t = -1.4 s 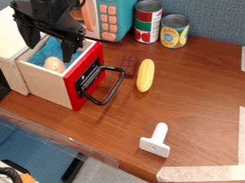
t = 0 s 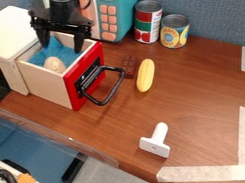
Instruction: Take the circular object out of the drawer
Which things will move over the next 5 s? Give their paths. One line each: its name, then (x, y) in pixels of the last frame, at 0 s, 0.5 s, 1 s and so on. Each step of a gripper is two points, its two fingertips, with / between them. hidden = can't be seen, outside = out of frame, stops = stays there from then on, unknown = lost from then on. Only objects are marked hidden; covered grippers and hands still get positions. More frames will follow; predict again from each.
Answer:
beige egg-shaped ball: (55, 68) (55, 68) (55, 68) (55, 68) (55, 68) (56, 70) (55, 61) (62, 53) (88, 68) (107, 81) (132, 81)
black robot gripper: (45, 47)/(77, 52) (43, 52)/(76, 56) (41, 56)/(73, 60) (40, 62)/(72, 65) (40, 69)/(71, 71) (42, 69)/(69, 69) (41, 58)/(68, 59) (49, 47)/(78, 50) (75, 60)/(105, 68) (96, 71)/(124, 81) (123, 74)/(148, 82)

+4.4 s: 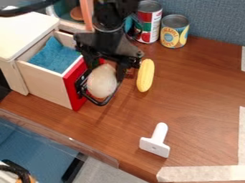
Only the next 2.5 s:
beige egg-shaped ball: (102, 81) (127, 81) (148, 92) (159, 101) (156, 102) (152, 102)
black robot gripper: (91, 71)/(119, 81) (118, 74)/(143, 82) (139, 85)/(164, 92) (150, 94)/(174, 102) (143, 89)/(171, 96) (136, 82)/(167, 89)

